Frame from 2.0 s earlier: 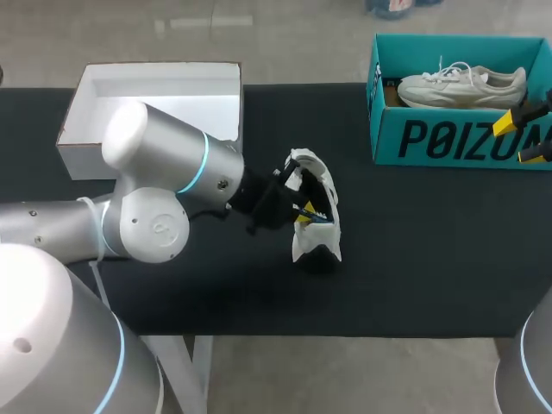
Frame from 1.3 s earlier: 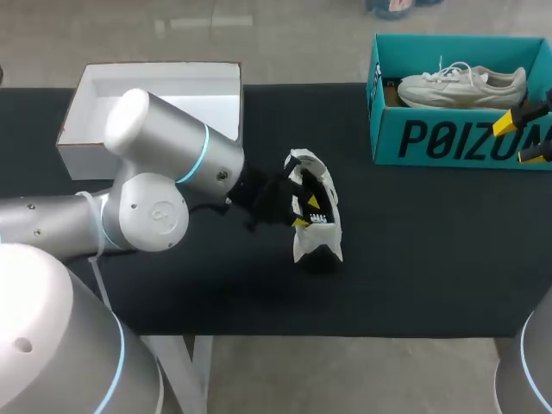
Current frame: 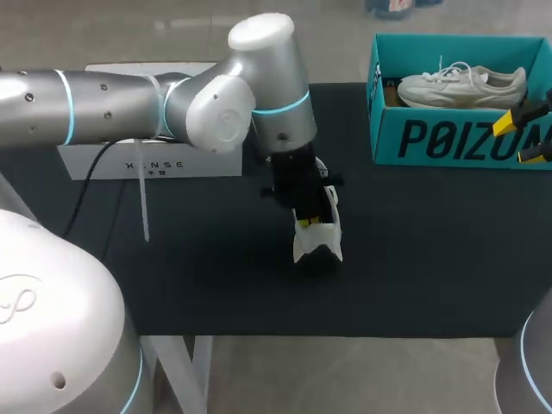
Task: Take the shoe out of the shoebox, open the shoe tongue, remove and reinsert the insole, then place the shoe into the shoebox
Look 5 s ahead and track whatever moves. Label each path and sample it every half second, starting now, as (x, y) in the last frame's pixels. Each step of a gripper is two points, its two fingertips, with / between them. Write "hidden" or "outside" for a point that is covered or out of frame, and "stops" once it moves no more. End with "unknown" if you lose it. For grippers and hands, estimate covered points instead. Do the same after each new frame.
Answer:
robot's left gripper: (312, 228)/(312, 228) (318, 236)/(318, 236) (317, 226)/(317, 226) (309, 230)/(309, 230) (317, 219)/(317, 219) (316, 201)/(314, 201) (328, 195)/(296, 199) (331, 186)/(290, 192) (326, 176)/(297, 181) (308, 185)/(307, 185) (313, 196)/(313, 196)

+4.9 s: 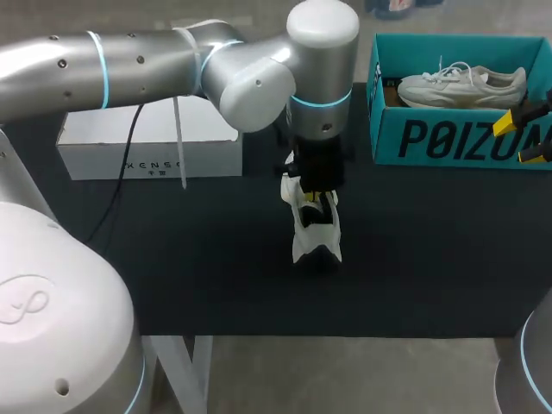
white sneaker with black logo: (313, 210) (313, 210) (313, 210) (313, 210) (313, 210) (314, 210) (320, 207) (326, 204) (329, 200) (321, 190) (314, 181)
robot's left gripper: (311, 197)/(311, 197) (313, 189)/(313, 189) (305, 203)/(305, 203) (302, 207)/(302, 207) (318, 209)/(314, 221) (320, 212)/(313, 248) (322, 238)/(319, 267) (321, 259)/(319, 265) (299, 240)/(295, 245) (277, 218)/(271, 222) (274, 219)/(267, 222)

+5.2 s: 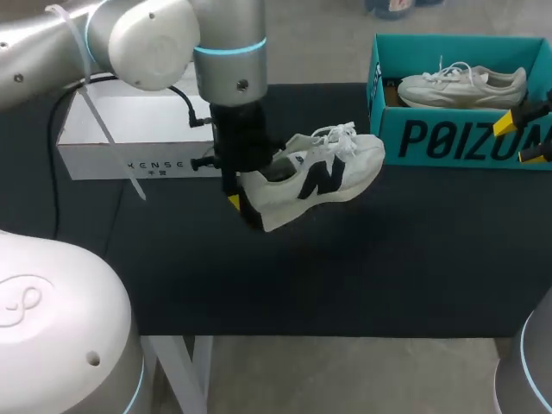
white sneaker with black logo: (310, 177) (284, 166) (257, 156) (224, 140) (165, 100) (147, 90) (147, 100) (157, 117) (164, 130) stops
robot's left gripper: (248, 205)/(240, 207) (199, 175)/(191, 174) (197, 171)/(189, 169) (141, 128)/(133, 126) (87, 93)/(80, 91) (77, 81)/(70, 80) (80, 95)/(73, 94) (96, 123)/(90, 122) (108, 137)/(96, 136) (115, 111)/(76, 110) (121, 99)/(76, 100)
robot's right gripper: (494, 133)/(517, 157) (494, 133)/(517, 157) (494, 133)/(517, 157) (494, 133)/(517, 157) (494, 133)/(517, 157) (494, 133)/(517, 157) (494, 133)/(517, 157) (494, 133)/(517, 157) (494, 133)/(517, 157) (498, 119)/(523, 137) (498, 72)/(528, 91)

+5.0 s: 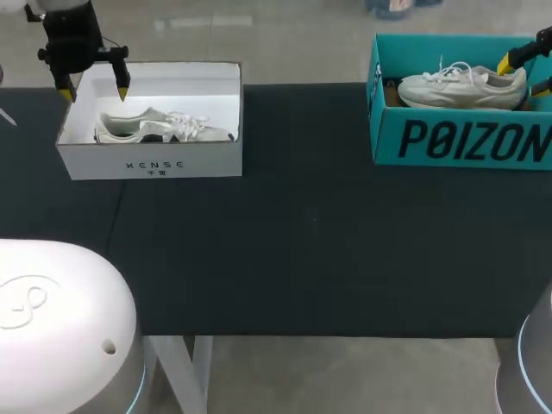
robot's left gripper: (121, 99)/(76, 100) (125, 94)/(79, 100) (125, 89)/(81, 106) (124, 89)/(80, 106) (123, 88)/(80, 106) (117, 72)/(86, 96) (106, 69)/(95, 99) (105, 51)/(118, 81) (75, 56)/(108, 76) (56, 71)/(101, 76) (54, 89)/(101, 76)
robot's right gripper: (498, 72)/(528, 91) (497, 67)/(527, 85) (521, 66)/outside (519, 51)/outside (519, 44)/(550, 49) (516, 47)/outside (516, 54)/(550, 55) (507, 57)/(544, 55) (501, 74)/(537, 72) (498, 86)/(533, 85) (494, 81)/(529, 83)

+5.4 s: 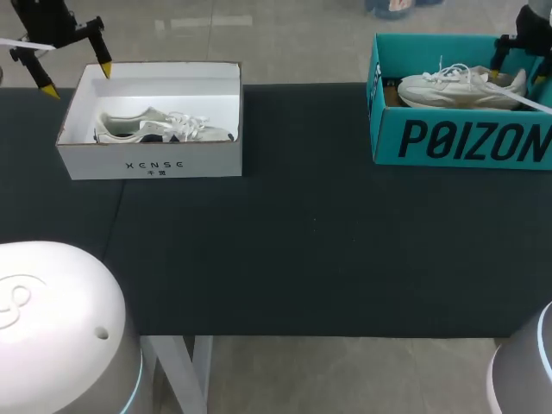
plain white sneaker: (463, 90) (463, 90) (461, 90) (461, 82) (467, 61) (466, 39) (463, 35) (464, 48) (448, 62) (411, 97) (370, 163)
robot's left gripper: (61, 95)/(106, 77) (70, 86)/(117, 82) (69, 86)/(116, 84) (67, 91)/(113, 87) (71, 94)/(116, 91) (67, 94)/(112, 93) (65, 96)/(112, 93) (68, 105)/(114, 101) (64, 97)/(113, 94) stops
robot's right gripper: (495, 78)/(530, 83) (493, 86)/(528, 92) (497, 91)/(526, 96) (511, 93)/(522, 94) (521, 67)/(526, 68) (521, 42)/(526, 42) (522, 38)/(527, 38) (526, 50)/(532, 50) (522, 53)/(528, 52) (492, 91)/(499, 90) (450, 157)/(456, 156)

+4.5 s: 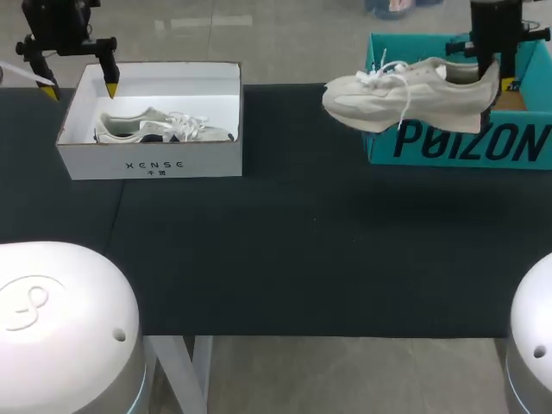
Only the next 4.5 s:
plain white sneaker: (411, 97) (370, 163) (342, 204) (329, 226) (327, 231) stops
robot's right gripper: (492, 91)/(499, 90) (450, 157)/(456, 156) (416, 193)/(422, 192) (398, 220)/(403, 219) (373, 216)/(403, 210) (367, 196)/(411, 175) (380, 202)/(409, 170) (396, 213)/(405, 173) (416, 223)/(408, 180) (415, 223)/(408, 184)

